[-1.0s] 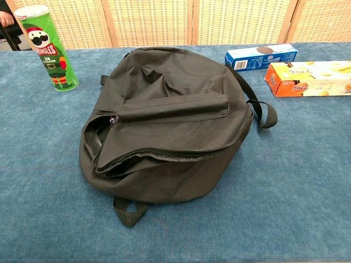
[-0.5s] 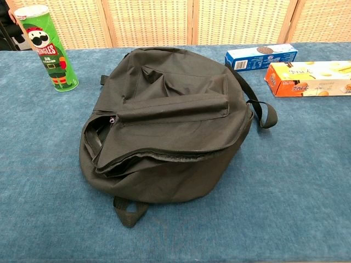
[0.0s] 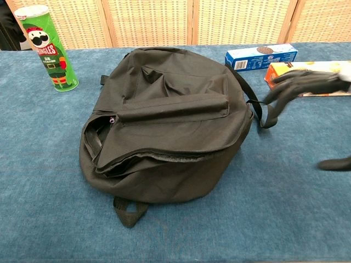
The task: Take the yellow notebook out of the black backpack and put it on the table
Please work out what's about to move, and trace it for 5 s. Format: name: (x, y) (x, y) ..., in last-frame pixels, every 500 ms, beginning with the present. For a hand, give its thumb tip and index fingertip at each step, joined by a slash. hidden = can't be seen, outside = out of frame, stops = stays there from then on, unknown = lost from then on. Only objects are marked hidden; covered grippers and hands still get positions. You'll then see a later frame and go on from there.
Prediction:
black backpack: (166, 127) (166, 127) (166, 127) (166, 127) (166, 127) (163, 118) (163, 118) (162, 111) (162, 102) (163, 99) (163, 98)
left robot hand: outside outside outside outside outside outside (39, 154)/(89, 69) (105, 155)/(146, 87) (138, 159)/(184, 103) (154, 157)/(198, 110) (168, 153)/(206, 107)
right robot hand: (319, 165)/(273, 115) (254, 156)/(227, 140) (230, 163)/(209, 149) (213, 146)/(209, 144) (190, 115)/(187, 110) (192, 48)/(192, 36) (193, 48)/(194, 35) (186, 33)/(189, 20) (185, 17)/(186, 5) (193, 9)/(194, 0) (196, 5)/(197, 0)

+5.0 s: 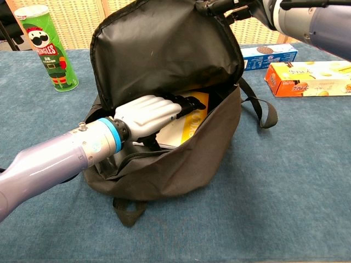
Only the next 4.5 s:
yellow and white notebook: (174, 121) (174, 117) (172, 112) (160, 105) (125, 92) (17, 88) (1, 106) (7, 123) (25, 115) (36, 127)
black backpack: (163, 98) (162, 96) (163, 96) (167, 98) (170, 103) (172, 107) (172, 114) (172, 119) (171, 123) (169, 124)
left robot hand: (168, 153)/(206, 107) (174, 147)/(203, 110) (182, 134)/(192, 123) (167, 113)/(177, 110) (143, 81)/(155, 72) outside outside outside (12, 82)/(31, 38) outside
right robot hand: (196, 5)/(197, 0) (196, 1)/(199, 0) (203, 1)/(205, 0) (215, 4)/(218, 0) (234, 16)/(239, 5) (243, 35)/(248, 23) (239, 51)/(244, 39) (237, 66)/(242, 50) (238, 91)/(232, 53) (240, 108)/(222, 45)

